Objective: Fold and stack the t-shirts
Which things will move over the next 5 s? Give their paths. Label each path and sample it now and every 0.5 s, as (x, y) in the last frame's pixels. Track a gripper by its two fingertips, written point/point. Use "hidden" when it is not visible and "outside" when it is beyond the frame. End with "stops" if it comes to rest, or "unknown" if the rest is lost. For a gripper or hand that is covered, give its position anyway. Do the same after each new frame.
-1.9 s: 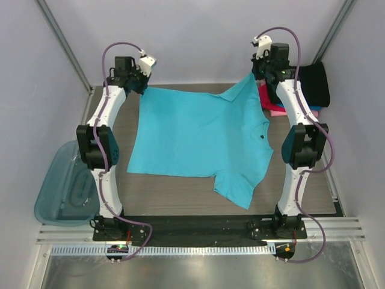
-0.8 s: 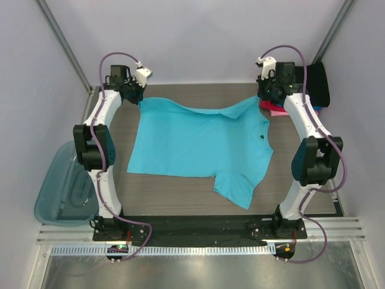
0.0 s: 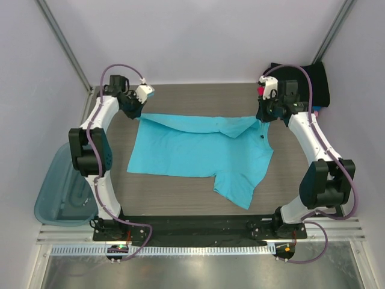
turquoise t-shirt: (207, 150) (207, 150) (207, 151) (207, 151) (207, 151) (205, 147) (203, 144) stops
robot's left gripper: (140, 116)/(140, 116) (136, 129)/(136, 129) (136, 107)/(137, 108) (148, 119)/(149, 120) (145, 118)/(147, 118) (142, 116)/(143, 117) (138, 115)/(139, 115) (141, 105)/(143, 106) (145, 116)/(145, 116) (141, 119)/(142, 119) (141, 119)/(141, 119)
robot's right gripper: (258, 117)/(258, 117) (254, 129)/(255, 129) (252, 121)/(256, 120) (252, 119)/(255, 118) (258, 122)/(261, 122) (259, 115)/(262, 114) (250, 105)/(253, 104) (242, 94)/(246, 92) (215, 134)/(217, 132) (220, 138)/(222, 136) (227, 134)/(229, 132)

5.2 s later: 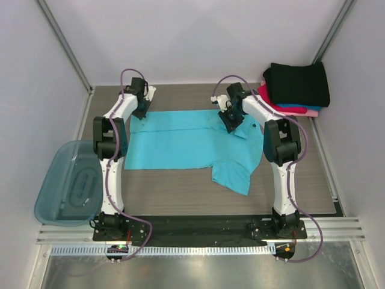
robot's right gripper: (228, 133)/(230, 131) (226, 133)/(228, 131) (224, 133)/(226, 131) (225, 133)/(226, 132) (222, 129)/(222, 129) (221, 132)/(223, 130) (223, 134)/(225, 132) (224, 133)/(225, 132) (225, 131)/(225, 131) (221, 131)/(221, 131) (215, 133)/(216, 132)

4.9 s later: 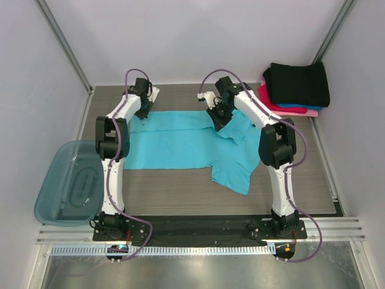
turquoise t-shirt: (202, 142) (202, 142) (202, 142) (202, 136) (202, 131) stops
robot's left gripper: (142, 118)/(142, 118) (142, 117)/(142, 117) (142, 115)/(142, 115) (139, 112)/(139, 112) (138, 107)/(139, 108) (136, 111)/(137, 112) (134, 120)/(135, 120) stops
robot's right gripper: (217, 131)/(217, 131) (218, 128)/(221, 126) (248, 116)/(252, 114) (250, 113)/(252, 112) (250, 105)/(254, 102) (244, 112)/(248, 109) (234, 129)/(238, 126) (234, 129)/(238, 126) (233, 129)/(235, 127) (233, 129)/(235, 128) (237, 130)/(237, 130)

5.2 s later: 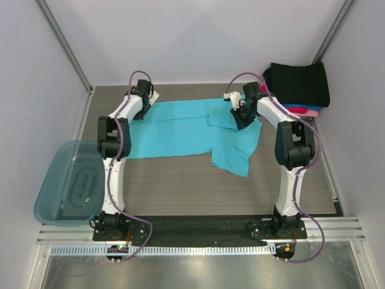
turquoise t-shirt: (202, 131) (202, 131) (202, 131) (202, 131) (201, 130) (200, 129) (200, 129) (200, 129) (199, 127) (197, 122) (196, 118)
robot's left gripper: (134, 118)/(135, 119) (133, 117)/(135, 118) (127, 100)/(136, 105) (131, 115)/(140, 120) (129, 126)/(139, 131) (121, 147)/(130, 152) (125, 156)/(132, 160) (126, 156)/(129, 158) (129, 157)/(129, 157) (130, 136)/(130, 136) (130, 123)/(130, 123)
robot's right gripper: (238, 129)/(239, 129) (242, 134)/(246, 131) (246, 172)/(247, 167) (246, 179)/(245, 174) (245, 177)/(245, 176) (242, 158)/(242, 158) (242, 157)/(242, 157) (242, 157)/(242, 157) (242, 148)/(242, 148) (244, 109)/(244, 109) (248, 96)/(248, 96)

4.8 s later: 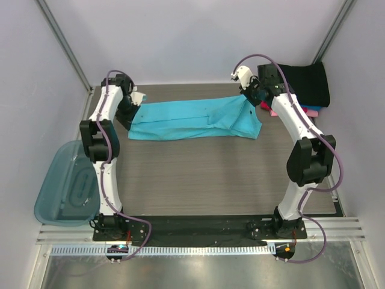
robot's left gripper: (129, 130)/(130, 130) (130, 122)/(130, 122) (125, 119)/(130, 121) (136, 122)/(139, 124) (137, 129)/(140, 130) (137, 130)/(139, 131) (136, 130)/(139, 131) (134, 127)/(140, 129) (135, 129)/(139, 135) (136, 134)/(139, 140) (135, 134)/(136, 135)
robot's right gripper: (249, 99)/(249, 99) (244, 92)/(244, 92) (243, 90)/(247, 87) (235, 101)/(239, 98) (227, 119)/(230, 116) (223, 121)/(227, 119) (223, 116)/(223, 116) (215, 105)/(219, 102) (225, 109)/(230, 105) (229, 115)/(233, 111) (233, 117)/(237, 114)

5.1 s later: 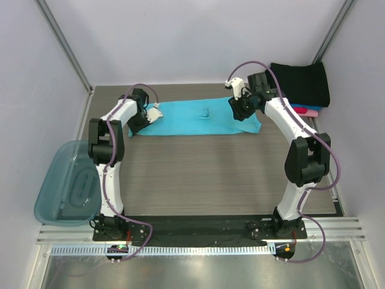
turquoise t-shirt: (197, 117) (192, 129) (198, 140) (199, 146) (201, 147) (206, 149) stops
robot's left gripper: (135, 135)/(135, 135) (138, 160)/(138, 160) (164, 182)/(164, 182) (172, 193)/(172, 194) (185, 197)/(185, 197) (218, 201)/(218, 201) (231, 186)/(231, 194) (182, 130)/(196, 139) (161, 170)/(176, 168) (167, 199)/(178, 195) (176, 198)/(185, 196)
robot's right gripper: (234, 118)/(239, 114) (249, 117)/(254, 114) (242, 111)/(247, 109) (243, 116)/(248, 114) (240, 106)/(240, 106) (228, 94)/(228, 94) (225, 82)/(231, 80) (252, 66)/(262, 66) (230, 162)/(237, 167) (233, 200)/(240, 203) (228, 204)/(235, 208)

